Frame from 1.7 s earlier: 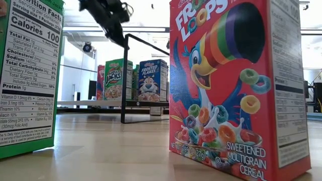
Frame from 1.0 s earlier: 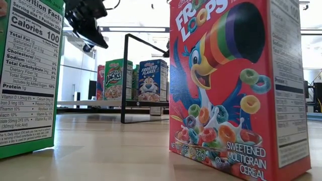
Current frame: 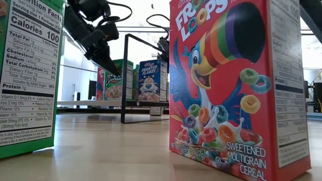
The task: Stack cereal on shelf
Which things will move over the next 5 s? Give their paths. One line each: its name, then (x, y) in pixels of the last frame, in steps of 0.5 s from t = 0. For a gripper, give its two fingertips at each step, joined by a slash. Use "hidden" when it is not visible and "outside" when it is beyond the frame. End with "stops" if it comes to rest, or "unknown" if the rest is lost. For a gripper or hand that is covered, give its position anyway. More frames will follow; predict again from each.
green Apple Jacks box: (118, 79) (121, 80) (123, 80) stops
robot's left gripper: (118, 74)/(118, 74) (113, 74)/(113, 74) (113, 78)/(113, 78) (117, 75)/(117, 75) (123, 77)/(123, 77) (126, 79)/(126, 79) (129, 76)/(129, 76) (131, 72)/(131, 72) (132, 57)/(132, 57) (128, 53)/(128, 53) (105, 60)/(105, 60)
robot's right gripper: (148, 76)/(148, 76) (146, 78)/(146, 78) (144, 78)/(144, 78) (143, 78)/(143, 78) (144, 78)/(144, 78) (144, 78)/(144, 78) (143, 76)/(143, 76) (144, 75)/(144, 75) (152, 72)/(152, 72) (148, 73)/(148, 73) (152, 71)/(152, 71)

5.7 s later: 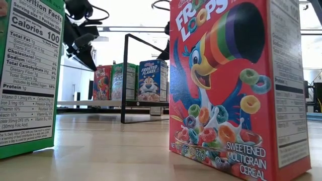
robot's left gripper: (96, 70)/(96, 70) (101, 73)/(101, 73) (100, 73)/(100, 73) (109, 66)/(109, 66) (111, 59)/(111, 59) (114, 52)/(114, 52) (118, 71)/(118, 71) (116, 75)/(116, 75) stops
robot's right gripper: (157, 65)/(157, 65) (158, 69)/(158, 69) (158, 69)/(158, 69) (169, 57)/(169, 57) (189, 46)/(189, 46) (202, 51)/(202, 51) (178, 59)/(181, 62) (154, 76)/(166, 83) (152, 87)/(165, 91) (151, 82)/(163, 86) (152, 86)/(166, 89)

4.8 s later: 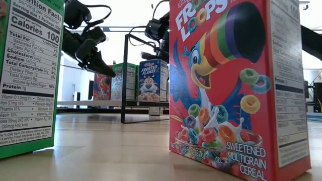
green Apple Jacks box: (124, 81) (124, 81) (124, 81) (124, 81) (124, 81) (123, 81) (119, 82) (115, 82) stops
red Froot Loops box: (104, 83) (104, 83) (104, 83) (104, 83) (104, 83) (104, 83) (102, 83) (99, 83) stops
blue Frosted Flakes box: (157, 92) (157, 92) (159, 92) (162, 78) (157, 49) (141, 28) (134, 46) (133, 49) (133, 53) (131, 64) (127, 80)
robot's left gripper: (115, 75)/(115, 75) (115, 75)/(115, 75) (112, 78)/(112, 78) (107, 68)/(107, 68) (104, 60)/(104, 60) stops
robot's right gripper: (153, 83)/(166, 87) (150, 91)/(164, 94) (154, 93)/(164, 95) (157, 80)/(163, 82) (161, 35)/(167, 38) (140, 22)/(145, 27) (136, 42)/(142, 47) (136, 40)/(141, 46) (137, 46)/(143, 51) (136, 45)/(144, 52) (149, 30)/(151, 31)

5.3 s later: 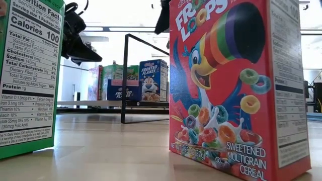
blue Frosted Flakes box: (124, 90) (124, 90) (124, 90) (116, 89) (107, 88) (102, 88) (102, 88) (108, 87) (115, 83) (119, 79) (124, 75)
robot's left gripper: (102, 59)/(102, 59) (88, 72)/(88, 72) (93, 87)/(93, 87) (89, 79)/(88, 78) (77, 83)/(67, 83) (70, 86)/(62, 80) (69, 104)/(64, 96) (82, 110)/(82, 109) (92, 95)/(92, 95) (97, 81)/(97, 81) (104, 67)/(104, 67)
robot's right gripper: (156, 38)/(156, 38) (185, 60)/(185, 60) (158, 99)/(158, 99) (128, 99)/(129, 99) (130, 101)/(130, 101) (130, 101)/(130, 101) (128, 98)/(128, 98) (127, 94)/(127, 94) (145, 86)/(145, 86) (150, 93)/(150, 93) (147, 92)/(147, 92)

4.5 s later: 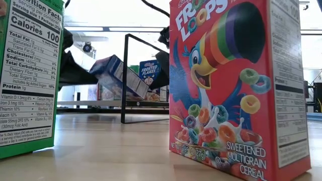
blue Frosted Flakes box: (119, 79) (124, 75) (136, 75) (140, 75) stops
robot's left gripper: (97, 81)/(97, 81) (104, 67)/(104, 67) (115, 57)/(115, 57) (117, 61)/(117, 61) (116, 77)/(116, 77) (118, 78)/(118, 78) (136, 73)/(136, 73) (138, 77)/(138, 77) (128, 83)/(128, 83) (129, 81)/(129, 81) (134, 79)/(134, 79)
robot's right gripper: (150, 93)/(150, 93) (147, 92)/(147, 92) (148, 94)/(148, 94) (155, 89)/(155, 89) (145, 83)/(145, 83) (150, 83)/(150, 83) (177, 75)/(177, 75) (181, 79)/(181, 79) stops

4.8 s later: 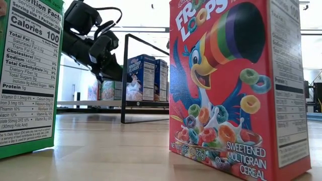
robot's left gripper: (132, 80)/(132, 80) (131, 69)/(131, 69) (106, 50)/(106, 50) (94, 57)/(94, 57) (92, 70)/(92, 70) (97, 73)/(97, 73) (97, 72)/(97, 72) (100, 72)/(100, 72) (87, 64)/(87, 64) (93, 81)/(93, 81) (103, 84)/(103, 84)
robot's right gripper: (181, 78)/(181, 78) (181, 78)/(181, 78) (181, 79)/(181, 79) (182, 73)/(182, 73) (184, 72)/(184, 72) (184, 73)/(184, 73) (185, 73)/(185, 73) (185, 73)/(185, 73) stops

